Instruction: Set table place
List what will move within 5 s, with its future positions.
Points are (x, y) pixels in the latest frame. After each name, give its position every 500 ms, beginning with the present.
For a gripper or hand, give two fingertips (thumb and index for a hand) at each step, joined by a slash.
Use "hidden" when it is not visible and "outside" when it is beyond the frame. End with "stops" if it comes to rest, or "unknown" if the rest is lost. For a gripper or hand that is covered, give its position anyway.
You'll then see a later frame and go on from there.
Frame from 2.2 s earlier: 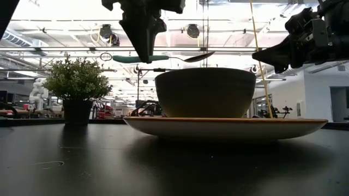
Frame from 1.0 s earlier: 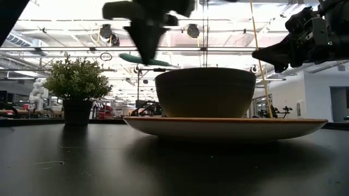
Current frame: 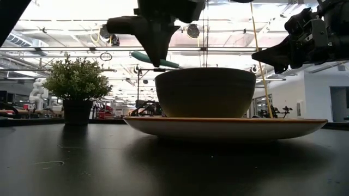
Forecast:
spoon with teal handle: (170, 65) (169, 69) (165, 76) (167, 74) (170, 70) (172, 70) (174, 70) (174, 73) (172, 78) (170, 83) (171, 86)
gray-green bowl: (206, 93) (204, 93) (202, 93) (202, 93) (202, 93) (202, 93) (202, 93) (200, 93) (196, 93) (193, 93) (193, 94)
left gripper: (156, 67)/(160, 65) (154, 71)/(158, 68) (149, 77)/(154, 75) (151, 74)/(156, 72) (155, 69)/(161, 66) (157, 69)/(164, 66) (160, 69)/(167, 66) (159, 72)/(167, 69) (157, 76)/(164, 74) (154, 81)/(161, 79) (156, 84)/(163, 81)

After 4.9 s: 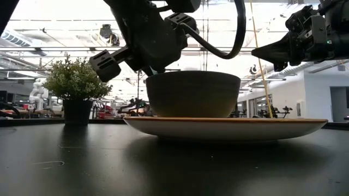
left gripper: (155, 84)/(163, 81) (156, 84)/(164, 82) (159, 85)/(166, 82) (158, 85)/(166, 82) (161, 85)/(169, 82) (162, 85)/(170, 82) (161, 86)/(169, 83) (160, 86)/(168, 83) (160, 87)/(169, 83) (160, 88)/(169, 85) (158, 89)/(173, 84)

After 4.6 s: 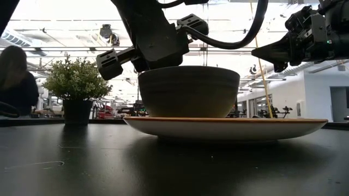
left gripper: (160, 88)/(170, 85) (157, 90)/(174, 84) (158, 86)/(176, 79) (154, 55)/(169, 49) (153, 25)/(160, 22) (146, 10)/(147, 8) (133, 6)/(134, 5) (119, 1)/(120, 1) (107, 8)/(106, 4) (96, 20)/(95, 17) (86, 12)/(85, 9)
right gripper: (251, 54)/(252, 51) (251, 54)/(252, 51) (251, 54)/(252, 51) (251, 54)/(252, 51) (252, 53)/(252, 50) (252, 51)/(252, 48) (252, 49)/(252, 46) (251, 47)/(252, 44) (252, 45)/(252, 42) (255, 40)/(256, 36) (260, 29)/(261, 25)
hand on the left: outside outside outside outside outside outside outside (15, 92)/(16, 95) (38, 93)/(39, 96) (43, 93)/(44, 96) (41, 93)/(41, 96)
hand on the right: outside outside outside outside outside outside outside (28, 93)/(27, 96) (42, 94)/(41, 96) (46, 94)/(45, 97) (43, 95)/(42, 97)

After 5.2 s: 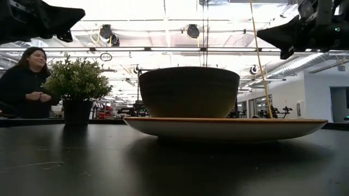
left gripper: (85, 14)/(84, 10) (85, 24)/(84, 20) (86, 31)/(85, 27) (86, 35)/(86, 32) (86, 38)/(86, 34) (87, 36)/(86, 33) (87, 35)/(86, 32) (87, 36)/(86, 32) (87, 36)/(86, 33) (87, 38)/(86, 34) (86, 40)/(85, 36)
right gripper: (257, 35)/(258, 32) (254, 38)/(254, 35) (253, 42)/(254, 39) (259, 63)/(260, 60) (259, 76)/(260, 73) (253, 60)/(254, 57) (252, 54)/(252, 51) (252, 50)/(252, 47) (251, 42)/(252, 39) (255, 25)/(256, 22) (265, 11)/(266, 8)
hand on the left: (40, 93)/(40, 95) (41, 91)/(41, 94) (39, 92)/(39, 94) (39, 94)/(40, 96) (37, 93)/(37, 96) (31, 92)/(32, 95) (26, 92)/(27, 94) (34, 95)/(35, 98) (41, 98)/(43, 100) outside (116, 98)/(118, 101)
hand on the right: (42, 94)/(41, 96) (44, 94)/(42, 96) (43, 94)/(42, 97) (43, 95)/(42, 98) (39, 94)/(38, 97) (33, 93)/(32, 96) (34, 94)/(32, 97) (40, 97)/(39, 100) (45, 99)/(43, 102) outside outside

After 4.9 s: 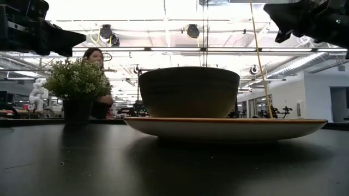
left gripper: (86, 39)/(86, 36) (86, 41)/(85, 38) (87, 33)/(86, 30) (86, 34)/(85, 30) (86, 34)/(85, 31) (86, 34)/(85, 31) (92, 36)/(91, 33) (98, 38)/(97, 35) (101, 56)/(100, 53) (101, 59)/(100, 57) (101, 59)/(100, 57)
right gripper: (263, 9)/(265, 5) (270, 21)/(271, 17) (276, 22)/(277, 19) (277, 22)/(278, 19) (277, 21)/(278, 18) (278, 21)/(279, 17) (275, 23)/(276, 20) (271, 26)/(272, 22) (267, 37)/(268, 34) stops
hand on the left: (110, 97)/(112, 100) (141, 100)/(143, 102) outside outside outside (337, 96)/(340, 100) outside outside outside outside outside

